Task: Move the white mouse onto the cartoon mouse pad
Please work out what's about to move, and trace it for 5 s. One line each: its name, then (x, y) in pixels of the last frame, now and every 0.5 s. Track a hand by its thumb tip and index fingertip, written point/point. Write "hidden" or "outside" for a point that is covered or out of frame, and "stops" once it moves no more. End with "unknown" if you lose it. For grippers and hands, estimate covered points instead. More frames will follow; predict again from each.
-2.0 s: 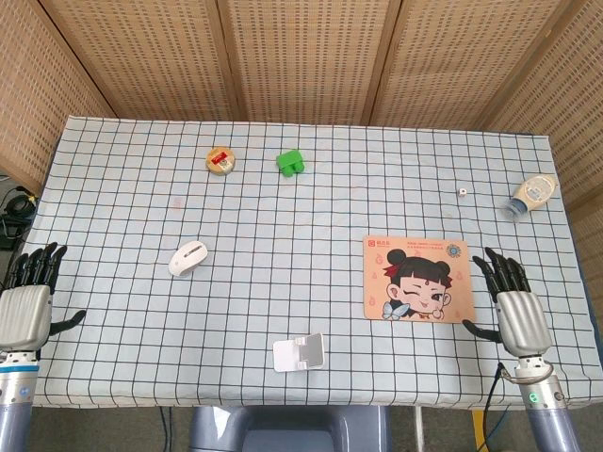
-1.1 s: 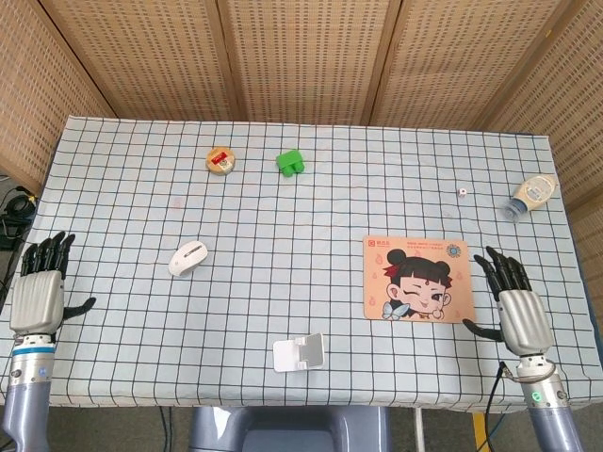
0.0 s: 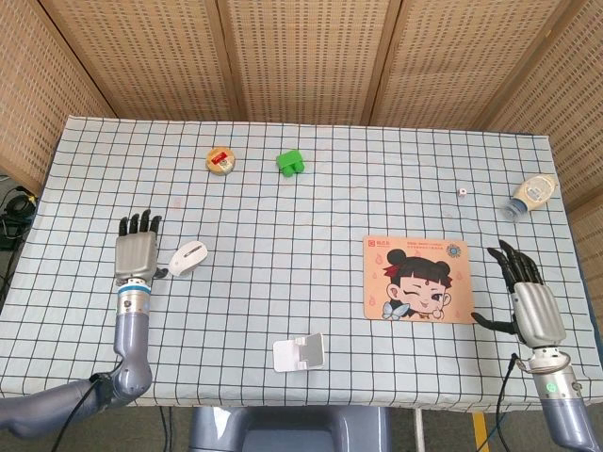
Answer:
white computer mouse: (188, 258) (188, 258) (191, 252) (192, 252) (195, 252) (205, 246) (241, 244) (283, 250) (306, 254) (328, 258) (338, 260)
left robot hand: (166, 271)/(159, 217) (179, 274)/(172, 228) (188, 277)/(181, 233) (188, 275)/(183, 233) (191, 271)/(187, 234) (199, 266)/(196, 229) (233, 264)/(234, 226) (275, 269)/(280, 231) (295, 275)/(304, 235) (316, 278)/(327, 239) (327, 279)/(341, 231)
right robot hand: (473, 315)/(488, 249) (475, 313)/(493, 247) (474, 314)/(491, 248) (474, 314)/(490, 248) (473, 314)/(489, 248) (473, 314)/(489, 248) (476, 312)/(494, 246) (480, 309)/(501, 244) (482, 307)/(505, 242) stops

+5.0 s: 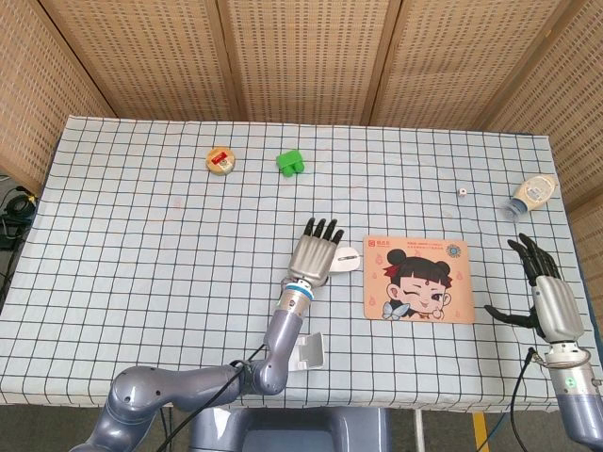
left robot hand: (327, 279)/(341, 231) (304, 269)/(318, 218) (202, 258)/(203, 201) (132, 293)/(119, 235) (106, 297)/(85, 239) (103, 294)/(80, 236) stops
right robot hand: (486, 306)/(509, 241) (485, 307)/(507, 242) (482, 306)/(503, 243) (479, 306)/(499, 242) (441, 282)/(450, 218) (366, 275)/(360, 222) (347, 278)/(340, 234) (345, 281)/(338, 238) (341, 282)/(334, 241) (339, 281)/(333, 246) (342, 277)/(334, 246)

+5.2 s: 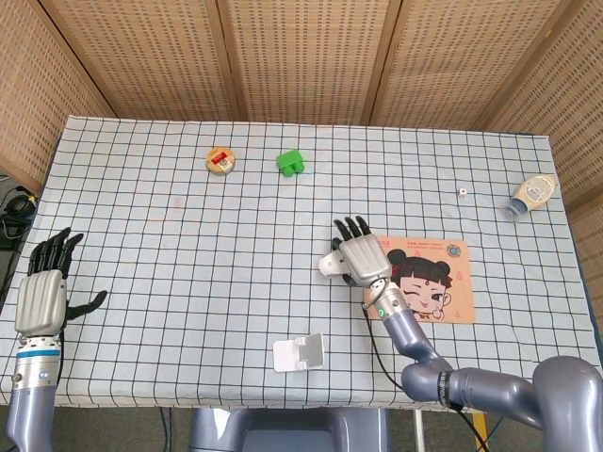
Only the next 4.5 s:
white computer mouse: (339, 263) (373, 260) (392, 268) (403, 278) (407, 288) (411, 291) (411, 284) stops
left robot hand: (106, 293)/(82, 234) (111, 295)/(91, 238) (114, 297)/(96, 240) (115, 297)/(96, 241) (113, 296)/(95, 240) (111, 294)/(94, 239) (110, 294)/(92, 238) (110, 294)/(91, 237) (108, 292)/(88, 236) (105, 290)/(84, 234)
right robot hand: (344, 276)/(334, 245) (380, 272)/(365, 243) (401, 278)/(379, 253) (414, 286)/(386, 264) (419, 294)/(389, 276) (424, 295)/(392, 281) (423, 288)/(390, 276) (423, 287)/(387, 272) (437, 278)/(406, 246) (459, 262)/(440, 205)

